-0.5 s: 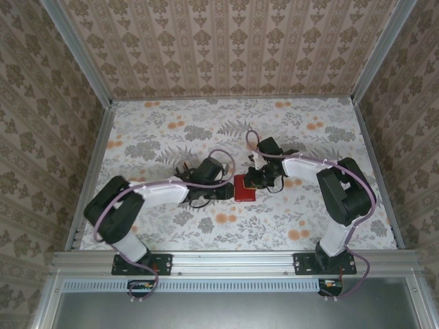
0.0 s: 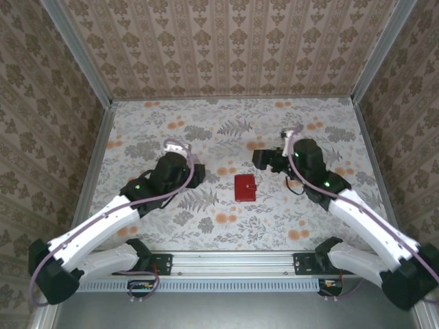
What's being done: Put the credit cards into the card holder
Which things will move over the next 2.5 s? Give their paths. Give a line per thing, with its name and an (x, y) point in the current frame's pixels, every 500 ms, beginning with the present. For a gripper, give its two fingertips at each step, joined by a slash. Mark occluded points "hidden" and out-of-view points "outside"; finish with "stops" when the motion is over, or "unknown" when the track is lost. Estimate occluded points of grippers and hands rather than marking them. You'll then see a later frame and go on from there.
robot's left gripper: (186, 166)/(201, 167) (142, 171)/(169, 177) (119, 168)/(145, 167) (126, 168)/(150, 165) (128, 155)/(152, 152) (128, 155)/(152, 153)
robot's right gripper: (255, 151)/(276, 150) (291, 164)/(319, 161) (300, 161)/(326, 161) (299, 159)/(323, 161) (295, 149)/(318, 150) (294, 151)/(318, 151)

